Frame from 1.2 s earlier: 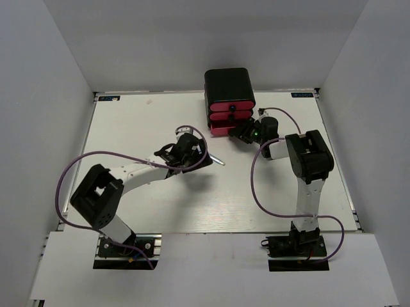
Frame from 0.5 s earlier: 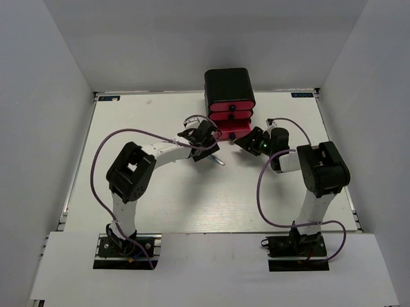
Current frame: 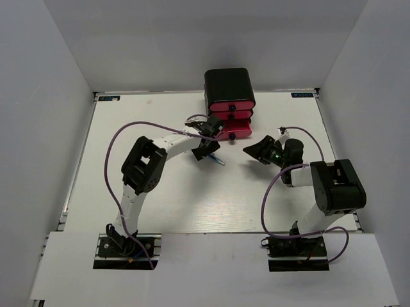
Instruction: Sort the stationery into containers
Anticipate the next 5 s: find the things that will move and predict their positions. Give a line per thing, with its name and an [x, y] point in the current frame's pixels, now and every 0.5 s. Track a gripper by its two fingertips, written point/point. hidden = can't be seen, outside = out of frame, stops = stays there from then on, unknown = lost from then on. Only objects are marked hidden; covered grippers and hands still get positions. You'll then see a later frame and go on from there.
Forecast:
silver-blue pen: [214, 157] [204, 171] [204, 174] [212, 152] hidden hidden [235, 131] stops
robot's left gripper: [202, 157]/[212, 151] [191, 171]/[199, 167] [192, 172]/[196, 171] [219, 139]/[222, 140] [229, 114]/[231, 117] [235, 116]/[236, 119] [230, 123]/[232, 128] [226, 100]/[238, 116] [187, 132]/[206, 137] [173, 143]/[193, 144] [169, 149]/[189, 148]
robot's right gripper: [244, 148]/[249, 152] [247, 146]/[252, 148] [243, 147]/[249, 146] [245, 144]/[245, 144] [255, 141]/[255, 141] [260, 139]/[260, 139] [261, 139]/[261, 139] [259, 140]/[260, 139] [237, 146]/[241, 147] [231, 143]/[236, 147] [230, 137]/[233, 140]

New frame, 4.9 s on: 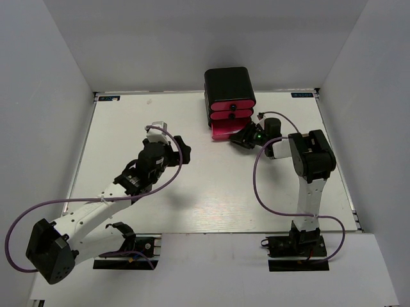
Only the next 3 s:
pink drawer with black knob: [231, 130] [231, 125] [230, 120] stops
robot's left gripper: [169, 148]/[189, 147] [169, 150]/[189, 149] [169, 150]/[189, 149] [170, 151]/[190, 150] [172, 151]/[191, 150] [171, 152]/[191, 150] [169, 157]/[187, 152]
robot's right gripper: [230, 138]/[233, 140] [230, 132]/[233, 135] [228, 124]/[231, 127] [228, 122]/[231, 125] [228, 121]/[231, 125] [232, 129]/[239, 138] [239, 129]/[252, 127]

